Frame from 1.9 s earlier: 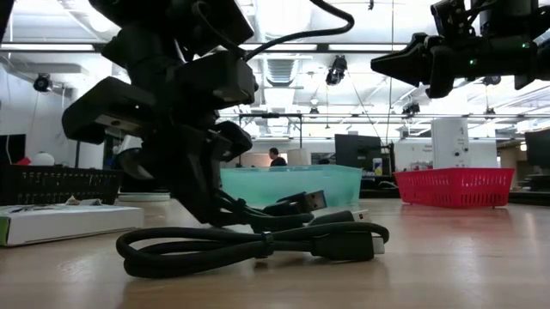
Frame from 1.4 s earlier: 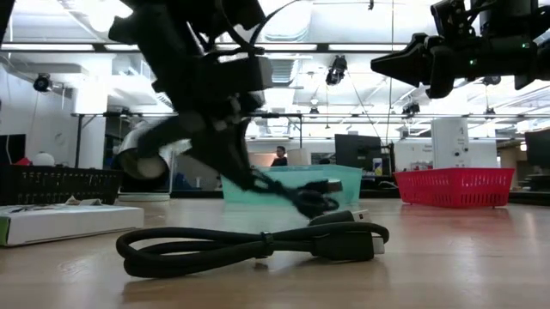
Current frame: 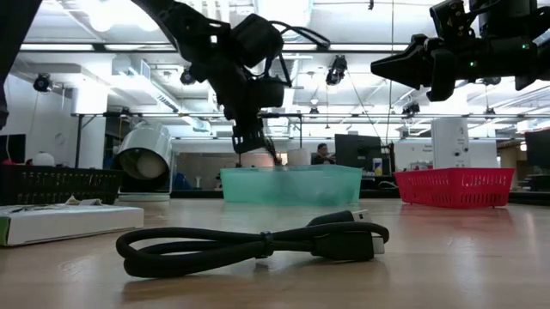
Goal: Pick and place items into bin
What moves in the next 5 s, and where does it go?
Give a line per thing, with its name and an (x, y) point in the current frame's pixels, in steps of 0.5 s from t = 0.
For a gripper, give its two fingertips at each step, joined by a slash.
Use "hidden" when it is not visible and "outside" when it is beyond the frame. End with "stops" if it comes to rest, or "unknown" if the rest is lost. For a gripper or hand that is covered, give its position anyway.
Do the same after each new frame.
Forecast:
black bundled USB cable: (274, 161) (277, 177) (279, 192) stops
black bundled USB cable: (253, 245) (253, 245) (253, 245) (253, 245) (253, 245) (253, 245) (253, 245) (253, 245) (239, 242) (316, 156) (311, 113)
robot's left gripper: (253, 126)/(255, 132) (265, 123)/(267, 138) (274, 136)/(278, 140) (277, 88)/(293, 59) (259, 100)/(283, 51) (203, 205)/(227, 169) (183, 231)/(201, 206) (158, 255)/(173, 239) (131, 253)/(131, 252) (255, 160)/(255, 160) (289, 111)/(289, 111)

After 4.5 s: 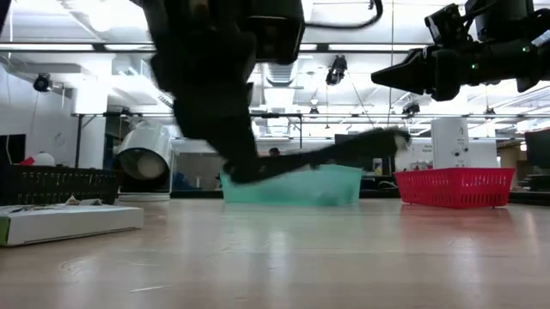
black bundled USB cable: (316, 156) (311, 113) (285, 133) (290, 191) stops
robot's left gripper: (255, 160)/(255, 160) (289, 111)/(289, 111) (266, 134)/(266, 134) (259, 141)/(260, 142) (228, 148)/(229, 146) (218, 143)/(216, 140) (206, 149)/(213, 145) (182, 142)/(187, 135) (158, 138)/(164, 129) (148, 163)/(148, 155) (148, 162)/(139, 155)
robot's right gripper: (371, 79)/(370, 78) (371, 78)/(370, 77) (369, 71)/(368, 70) (367, 68)/(367, 66) (367, 68)/(367, 66) (367, 67)/(367, 65) (367, 67)/(367, 66) (367, 67)/(367, 66) (367, 67)/(367, 66) (367, 62)/(367, 61) (367, 60)/(367, 59)

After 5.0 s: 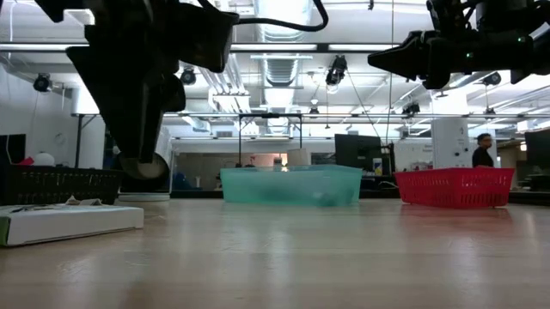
white and green flat box: (62, 222) (62, 222) (62, 222) (62, 222) (67, 222) (69, 222) (71, 222) (70, 222) (86, 220) (107, 185) (99, 143)
robot's left gripper: (148, 162)/(138, 155) (156, 161)/(148, 153) (139, 163)/(126, 154) (79, 199)/(57, 200) (98, 189)/(81, 189) (108, 198)/(92, 201) (107, 211)/(90, 215) (97, 228)/(87, 230) (112, 224)/(112, 224) (154, 179)/(154, 179) (119, 124)/(119, 124)

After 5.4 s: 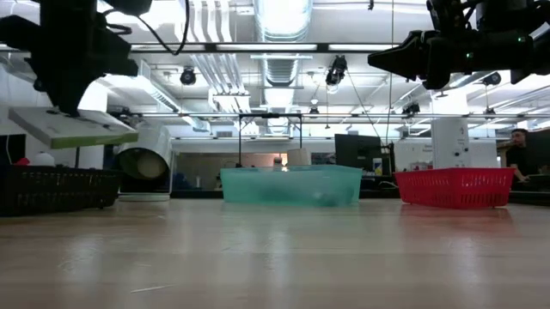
white and green flat box: (73, 127) (56, 145) (52, 154) (48, 179) stops
robot's left gripper: (69, 116)/(69, 116) (41, 133)/(41, 133) (42, 138)/(43, 138) (33, 135)/(45, 141) (50, 119)/(68, 120) outside outside outside outside outside outside

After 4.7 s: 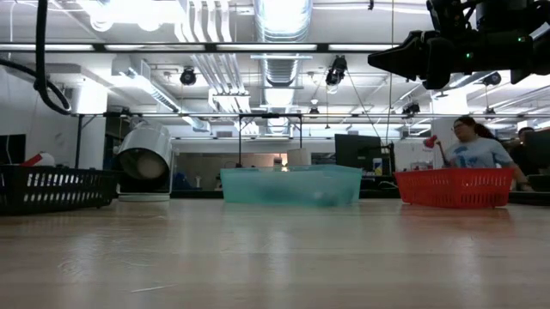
white flat product box: hidden hidden hidden hidden (100, 134) (119, 113) (81, 127) (60, 135) (65, 134) (70, 134) (55, 153)
robot's left gripper: outside outside outside outside (129, 122)/(129, 122) (118, 93)/(118, 93) (69, 106)/(69, 106) (66, 114)/(66, 114) (84, 109)/(84, 109) (84, 116)/(84, 116) (63, 130)/(63, 130)

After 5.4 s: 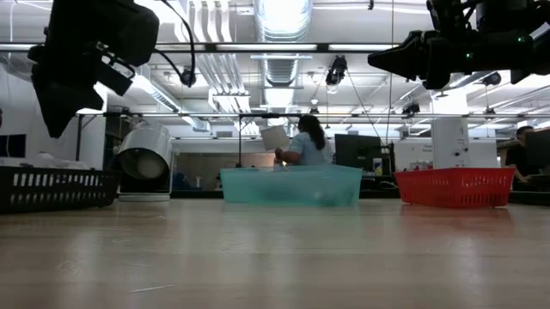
robot's left gripper: (54, 128)/(58, 135) (199, 94)/(204, 93) (211, 76)/(209, 72) (155, 69)/(155, 69) (135, 73)/(135, 73) (133, 78)/(133, 78) (135, 88)/(135, 88) (136, 93)/(136, 93) (134, 85)/(134, 85) stops
robot's right gripper: (367, 60)/(367, 59) (367, 60)/(367, 59) (367, 61)/(367, 60) (367, 61)/(367, 61) (371, 69)/(370, 70) (419, 53)/(419, 53) (433, 73)/(433, 73) (428, 90)/(428, 90) stops

